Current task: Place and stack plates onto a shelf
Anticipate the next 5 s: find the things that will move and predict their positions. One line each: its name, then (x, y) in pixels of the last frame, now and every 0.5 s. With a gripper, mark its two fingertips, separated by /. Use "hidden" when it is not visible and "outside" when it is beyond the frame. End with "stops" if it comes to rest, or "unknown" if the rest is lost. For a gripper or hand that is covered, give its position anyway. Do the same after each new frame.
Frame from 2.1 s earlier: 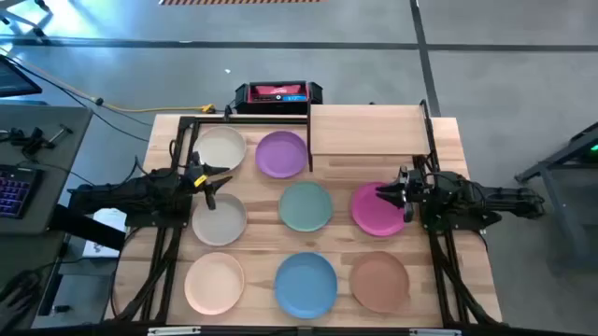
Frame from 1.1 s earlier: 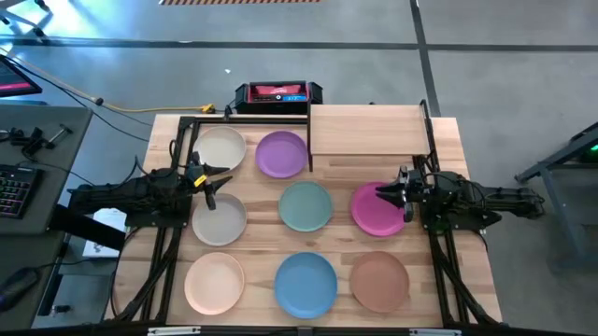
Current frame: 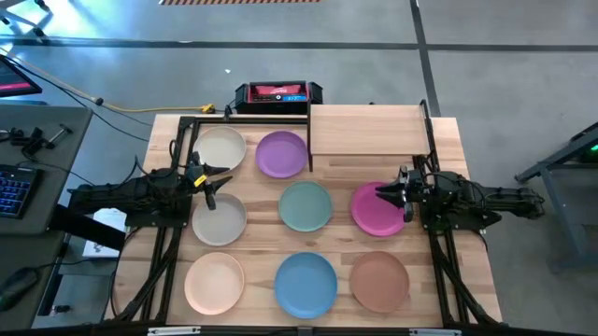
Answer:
robot's left gripper: (230, 170)/(232, 177) (230, 170)/(232, 177) (231, 172)/(233, 178) (230, 166)/(230, 169) (221, 154)/(219, 156) (216, 151)/(213, 153) (204, 137)/(201, 140) (223, 139)/(224, 144) (235, 150)/(237, 154) (240, 155)/(241, 160) (241, 157)/(242, 162)
robot's right gripper: (375, 194)/(375, 190) (375, 194)/(375, 190) (375, 194)/(375, 190) (375, 193)/(375, 190) (381, 183)/(380, 180) (402, 173)/(399, 164) (399, 167)/(397, 157) (370, 196)/(372, 191) (361, 214)/(366, 209) (358, 223)/(364, 217) (358, 230)/(364, 224)

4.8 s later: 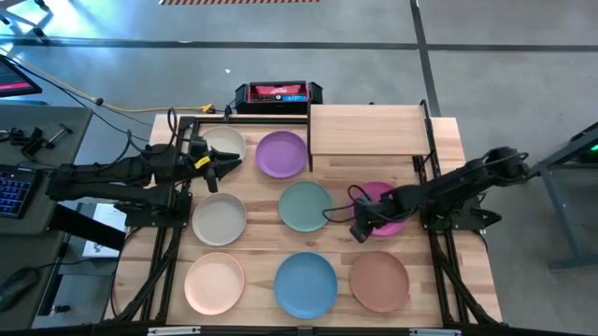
pink plate: (379, 208) (380, 208) (381, 207) (382, 207) (384, 207) (385, 206) (386, 204) (382, 206) (375, 206) (372, 193) (373, 155)
robot's right gripper: (357, 228)/(363, 222) (358, 228)/(363, 223) (360, 227)/(363, 225) (363, 224)/(364, 223) (361, 223)/(366, 219) (363, 226)/(367, 221) (368, 222)/(369, 222) (366, 223)/(366, 223) (361, 225)/(361, 225) (361, 212)/(361, 212) (361, 175)/(361, 175)

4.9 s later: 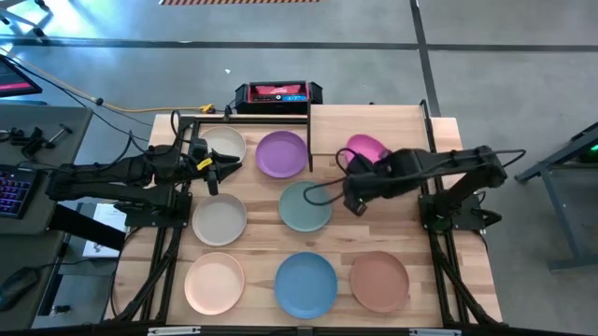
pink plate: (371, 159) (382, 138) (389, 135) (395, 131) (400, 129) stops
robot's left gripper: (240, 159)/(242, 164) (240, 160)/(242, 165) (240, 158)/(242, 163) (240, 158)/(242, 163) (240, 158)/(242, 163) (240, 158)/(242, 163) (240, 158)/(242, 163) (241, 163)/(242, 168) (244, 186)/(247, 190) (247, 208)/(251, 211) (260, 219)/(262, 223)
robot's right gripper: (360, 181)/(360, 181) (371, 161)/(371, 161) (384, 152)/(384, 152) (383, 148)/(383, 148) (384, 147)/(385, 147) (384, 145)/(387, 141) (374, 149)/(377, 145) (358, 174)/(362, 170) (353, 189)/(357, 186) (353, 192)/(357, 189) (357, 206)/(360, 202)

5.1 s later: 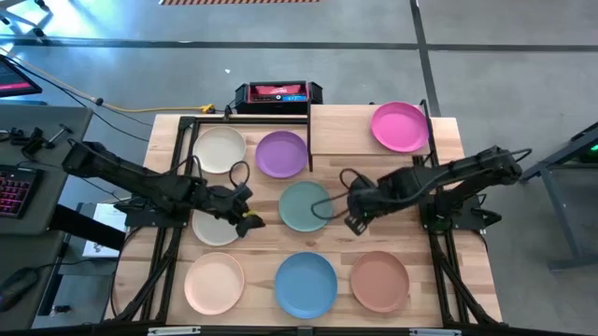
robot's left gripper: (263, 222)/(265, 226) (272, 239)/(274, 243) (274, 251)/(276, 255) (285, 256)/(287, 260) (282, 256)/(285, 260) (281, 258)/(284, 262) (280, 260)/(283, 264) (279, 263)/(282, 267) (280, 265)/(283, 269) (289, 259)/(291, 263) (284, 246)/(288, 251)
robot's right gripper: (358, 212)/(361, 208) (359, 224)/(363, 221) stops

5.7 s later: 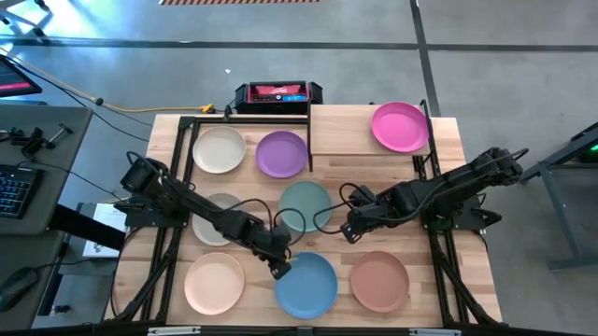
blue plate: (306, 285) (306, 285) (306, 285) (299, 290) (298, 282) (296, 274) (286, 253) (279, 235) (281, 220) (286, 206) (290, 200)
robot's left gripper: (282, 260)/(285, 265) (280, 263)/(284, 268) (281, 266)/(284, 270) (283, 267)/(283, 267) (281, 265)/(282, 265) (281, 248)/(281, 248) (274, 226)/(274, 226) (265, 207)/(265, 207) (267, 189)/(267, 189) (268, 182)/(268, 182) (268, 178)/(268, 178)
robot's right gripper: (353, 222)/(357, 219) (353, 222)/(357, 219) (353, 222)/(357, 219) (353, 222)/(357, 219) (348, 225)/(352, 222) (344, 224)/(348, 222) (334, 217)/(339, 214) (311, 199)/(316, 195) (307, 191)/(311, 186) (313, 166)/(317, 160) (318, 176)/(323, 171)

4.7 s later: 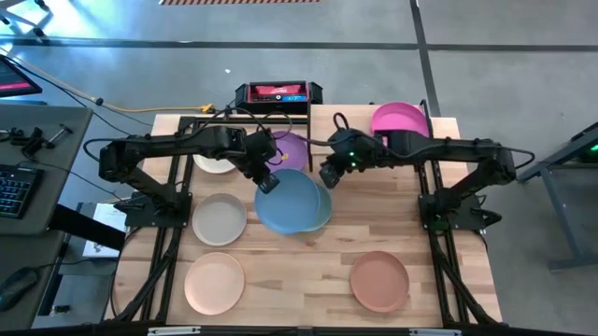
blue plate: (288, 201) (291, 199) (294, 197) (297, 196) (303, 198) (308, 200) (319, 194) (354, 157) (383, 127) (389, 124) (395, 121)
robot's left gripper: (268, 179)/(268, 179) (268, 178)/(268, 178) (271, 177)/(271, 177) (275, 175)/(275, 175) (275, 175)/(277, 177) stops
robot's right gripper: (321, 165)/(326, 160) (316, 183)/(321, 178) (319, 190)/(324, 185) (322, 188)/(322, 187) (322, 188)/(323, 188) (327, 191)/(327, 191) (342, 181)/(342, 181) (381, 146)/(381, 146) (416, 126)/(416, 126) (428, 118)/(428, 118) (417, 125)/(417, 125)

